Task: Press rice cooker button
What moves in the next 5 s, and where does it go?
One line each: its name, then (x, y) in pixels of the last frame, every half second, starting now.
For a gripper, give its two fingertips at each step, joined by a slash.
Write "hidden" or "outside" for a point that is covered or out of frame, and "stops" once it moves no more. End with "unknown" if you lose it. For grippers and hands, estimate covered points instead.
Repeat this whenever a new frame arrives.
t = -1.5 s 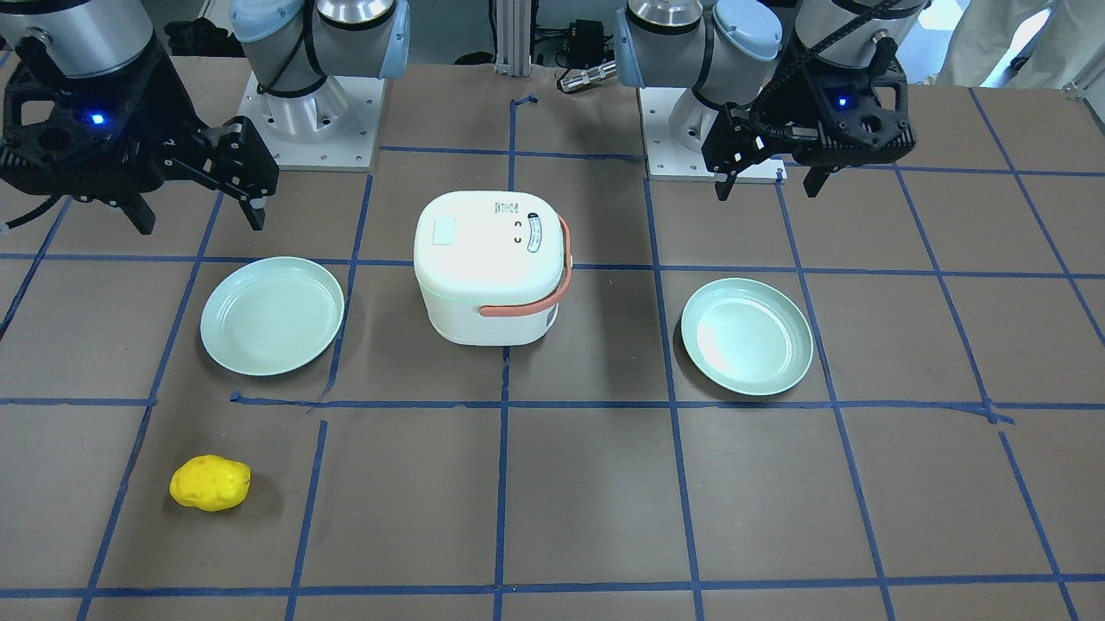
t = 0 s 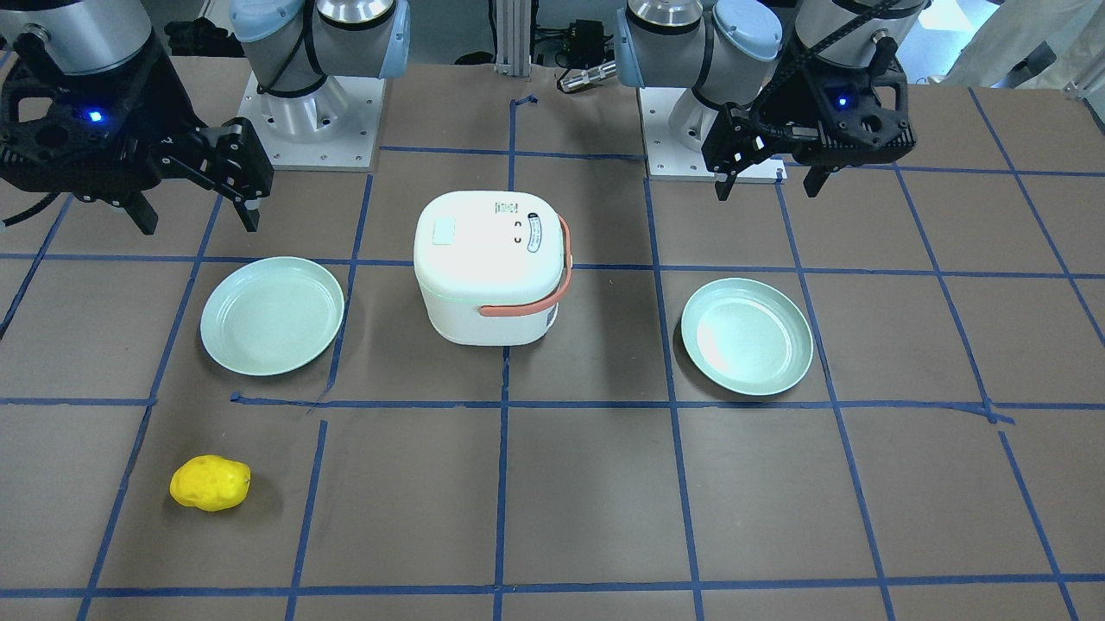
robot's right gripper: (253, 223)/(154, 224) (293, 215)/(248, 214) (375, 223)/(366, 223) (424, 238)/(418, 239) (446, 239)/(440, 239) (447, 237)/(441, 237) (445, 237)/(439, 237) (448, 238)/(434, 238) (449, 239)/(433, 239) (449, 238)/(427, 238) (423, 224)/(343, 221)

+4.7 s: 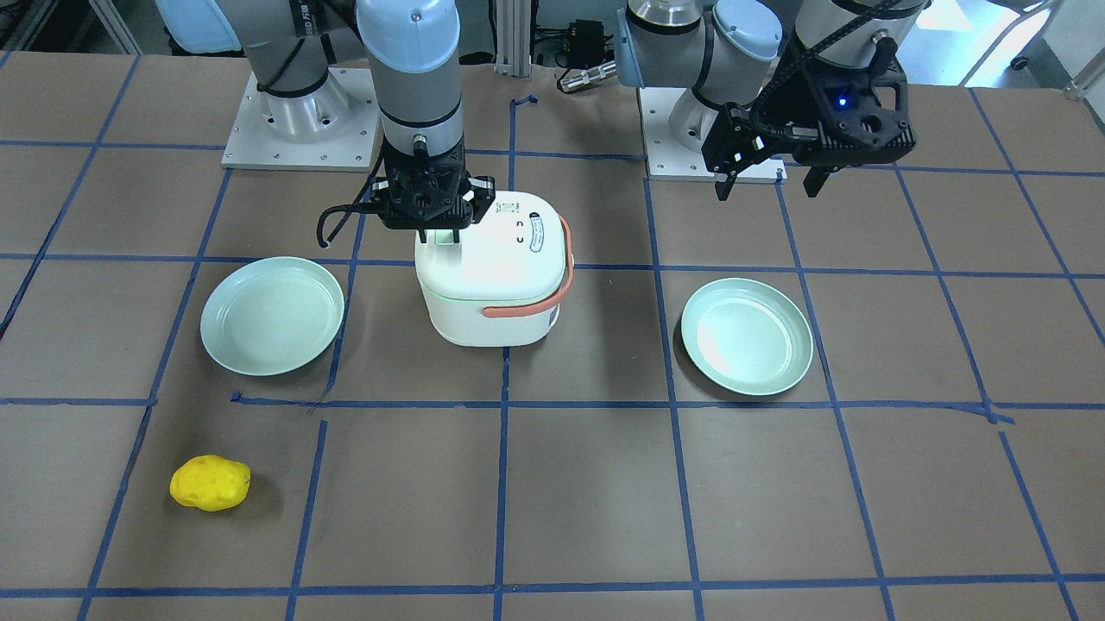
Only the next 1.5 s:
robot's right gripper: (451, 234)/(406, 233) (389, 224)/(303, 220) (280, 222)/(181, 216) (264, 224)/(164, 217)

